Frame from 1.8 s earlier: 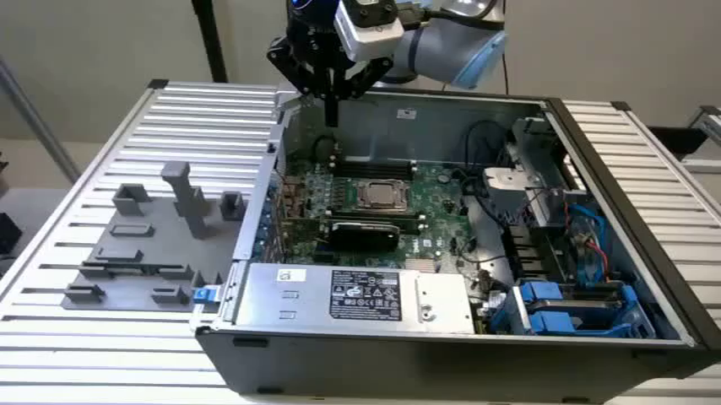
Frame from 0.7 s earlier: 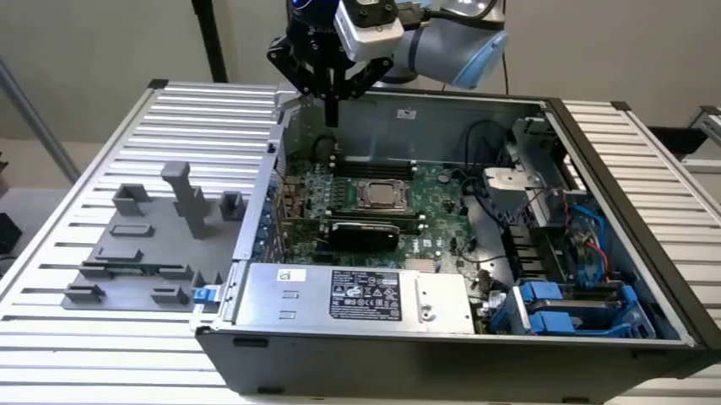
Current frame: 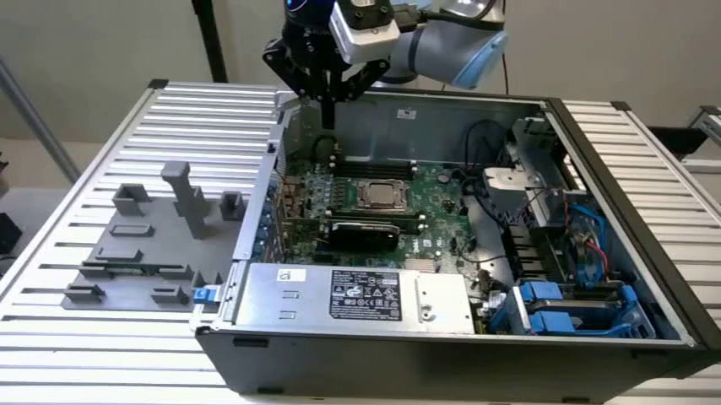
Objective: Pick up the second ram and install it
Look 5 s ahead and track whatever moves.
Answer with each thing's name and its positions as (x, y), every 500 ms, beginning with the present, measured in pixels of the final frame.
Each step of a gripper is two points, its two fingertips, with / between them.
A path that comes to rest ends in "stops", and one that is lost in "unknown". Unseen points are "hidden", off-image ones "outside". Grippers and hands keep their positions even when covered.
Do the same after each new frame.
gripper: (330, 124)/(330, 124) (316, 131)/(316, 131) (296, 135)/(296, 135) (276, 137)/(276, 137) (255, 138)/(255, 138) (234, 138)/(234, 138) (213, 139)/(213, 139) (192, 141)/(192, 141) (172, 143)/(172, 143) (153, 147)/(153, 147) (135, 152)/(135, 152)

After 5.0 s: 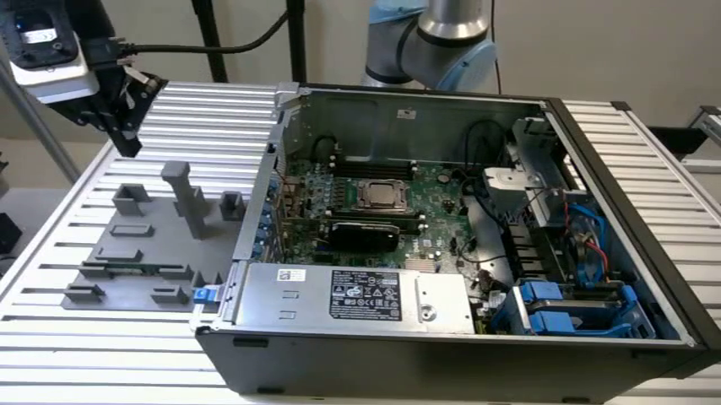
gripper: (135, 152)/(135, 152) (117, 157)/(117, 157) (100, 161)/(100, 161) (97, 163)/(97, 163) (96, 165)/(96, 165) (96, 166)/(96, 166) stops

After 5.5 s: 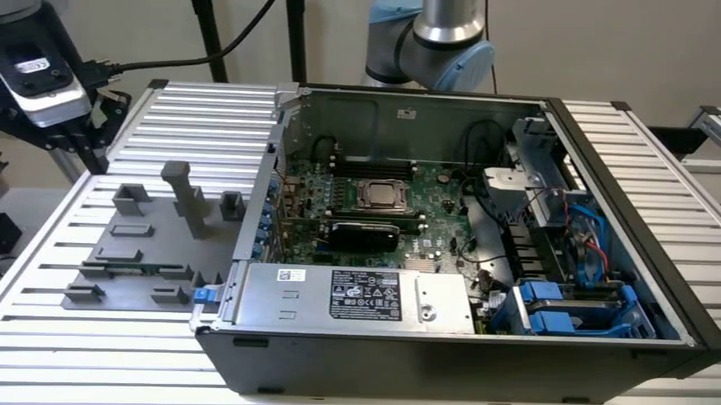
gripper: (101, 170)/(101, 170) (102, 172)/(102, 172) (102, 174)/(102, 174) (103, 176)/(103, 176) (103, 177)/(103, 177) (103, 179)/(103, 179) (104, 181)/(104, 181) (104, 183)/(104, 183) (104, 185)/(104, 185) stops

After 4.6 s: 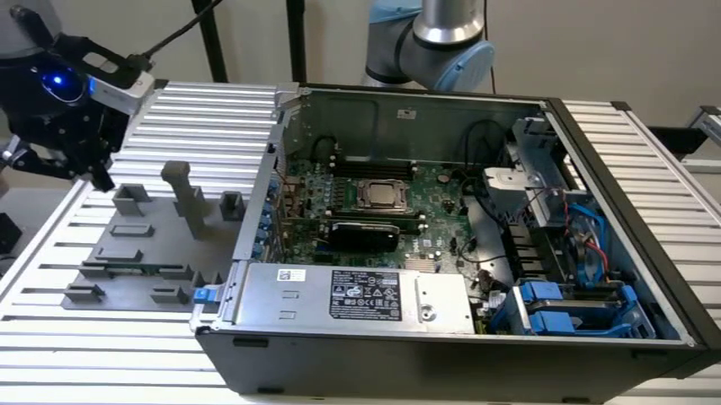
gripper: (105, 187)/(105, 187) (106, 189)/(106, 189) (106, 191)/(106, 191) (108, 193)/(108, 193) (110, 195)/(110, 195) (112, 198)/(112, 198) (112, 203)/(112, 203) (112, 210)/(112, 210) (113, 213)/(113, 213) (115, 216)/(115, 216) (130, 188)/(94, 240)

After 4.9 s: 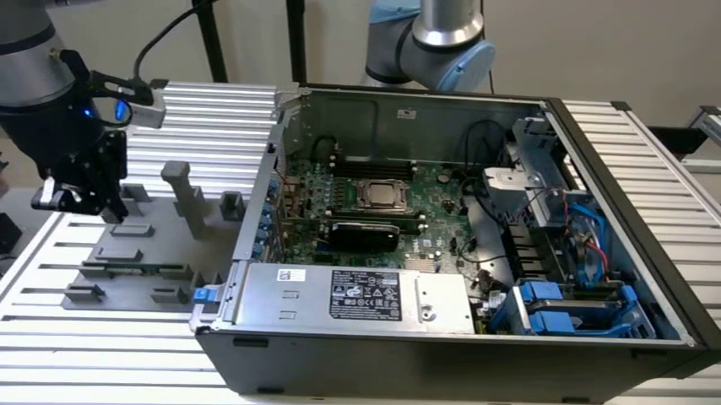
gripper: (130, 187)/(94, 239) (130, 191)/(95, 243) (131, 197)/(98, 250) (132, 203)/(102, 256) (133, 209)/(104, 262) (136, 213)/(108, 266) (138, 218)/(111, 271) (140, 222)/(114, 275) (142, 227)/(117, 279) (144, 231)/(120, 284) (147, 236)/(123, 288)

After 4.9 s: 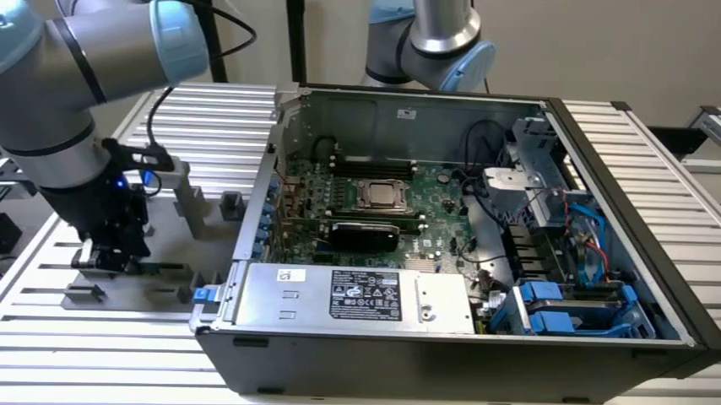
gripper: (146, 235)/(122, 287) (149, 237)/(125, 289) (151, 238)/(127, 290) (143, 268)/(143, 268) (143, 269)/(143, 269) (143, 269)/(143, 269) (143, 269)/(143, 269) (143, 269)/(143, 269) (143, 269)/(143, 269) (142, 267)/(142, 267) (138, 262)/(138, 262)

